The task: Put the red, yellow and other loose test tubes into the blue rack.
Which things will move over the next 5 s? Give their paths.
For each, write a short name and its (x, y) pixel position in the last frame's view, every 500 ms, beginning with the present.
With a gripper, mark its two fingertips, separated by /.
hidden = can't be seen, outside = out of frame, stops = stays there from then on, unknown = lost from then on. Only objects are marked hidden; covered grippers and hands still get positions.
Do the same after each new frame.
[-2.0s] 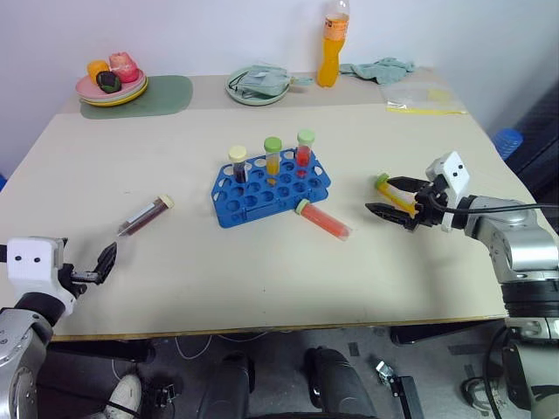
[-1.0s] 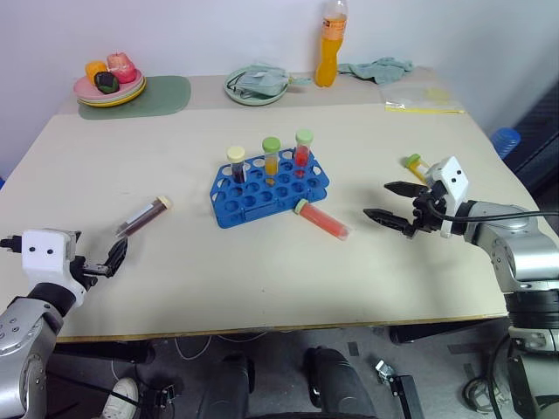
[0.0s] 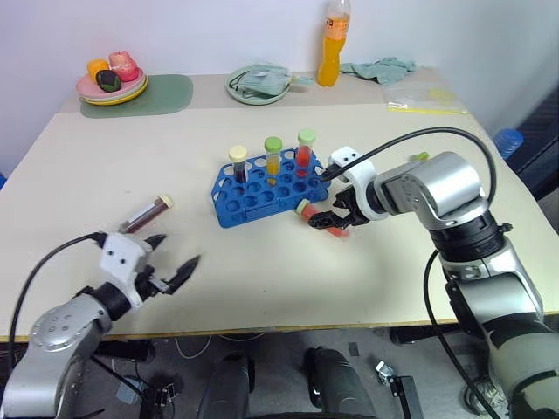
red test tube with green cap: (322, 220) (322, 220) (320, 194) (318, 161) (312, 150) (311, 155) (310, 159) (309, 172) stops
yellow test tube with green cap: (435, 173) (431, 172) (429, 171) (426, 171) (425, 170) (425, 170) (425, 170) (425, 170) (425, 170) (425, 170) (418, 174)
left gripper: (167, 235)/(201, 255) (224, 251)/(252, 281) (223, 245)/(252, 274) (222, 236)/(251, 265) (222, 228)/(252, 256) (224, 226)/(255, 254) (224, 225)/(255, 253) (223, 228)/(254, 256) (231, 226)/(261, 255) (232, 233)/(263, 261) (234, 232)/(265, 260)
right gripper: (308, 223)/(333, 203) (298, 224)/(321, 205) (304, 190)/(322, 181) (308, 151)/(325, 148) (306, 136)/(322, 137) (305, 143)/(322, 142) (301, 147)/(322, 143) (303, 157)/(340, 141) (373, 156)/(405, 132) (406, 177)/(422, 155) (405, 187)/(424, 170)

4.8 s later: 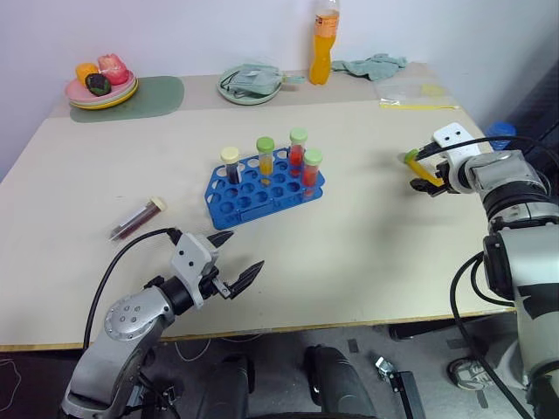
yellow test tube with green cap: (426, 171) (405, 178) (401, 183) (392, 191) (348, 197) (277, 184) (275, 172) (270, 165) (271, 164) (274, 163) (278, 174)
left gripper: (234, 231)/(265, 260) (235, 232)/(266, 260) (236, 231)/(267, 260) (236, 231)/(267, 260) (218, 230)/(250, 256) (182, 222)/(218, 242) (181, 210)/(218, 230) (182, 201)/(218, 223) (184, 206)/(221, 226) (186, 209)/(224, 229) (187, 209)/(225, 229)
right gripper: (411, 183)/(424, 162) (396, 193)/(424, 181) (381, 193)/(408, 178) (372, 195)/(392, 180) (339, 199)/(350, 185) (269, 186)/(283, 169) (266, 171)/(281, 160) (260, 161)/(277, 153) (262, 160)/(278, 153) (264, 158)/(281, 153) (267, 170)/(286, 164)

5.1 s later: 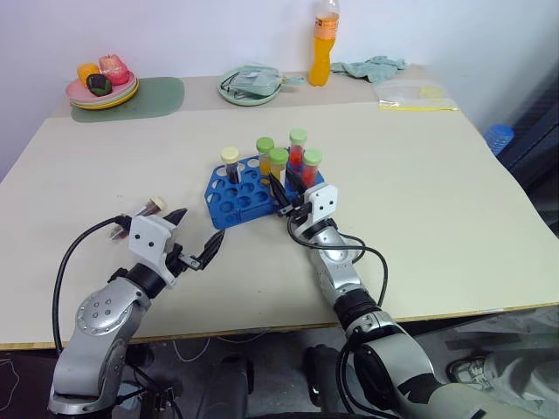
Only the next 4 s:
red test tube with green cap: (309, 172) (309, 172) (309, 172) (309, 172) (321, 173) stops
yellow test tube with green cap: (279, 176) (277, 182) (277, 182) (277, 182) (289, 182) stops
dark brown test tube with cream cap: (136, 219) (136, 219) (136, 219) (135, 219) (158, 162) (237, 168) (256, 175) (253, 183) (249, 191)
left gripper: (187, 209)/(225, 229) (168, 208)/(207, 223) (110, 187)/(144, 204) (128, 209)/(144, 226) (150, 161)/(170, 168) (227, 166)/(246, 170) (248, 171)/(266, 176) (232, 174)/(260, 183) (213, 177)/(252, 192)
right gripper: (268, 173)/(286, 167) (256, 178)/(288, 157) (270, 230)/(288, 195) (272, 251)/(286, 211) (278, 242)/(297, 211) (277, 239)/(297, 210) (279, 236)/(300, 207) (287, 235)/(307, 205) (296, 234)/(315, 202)

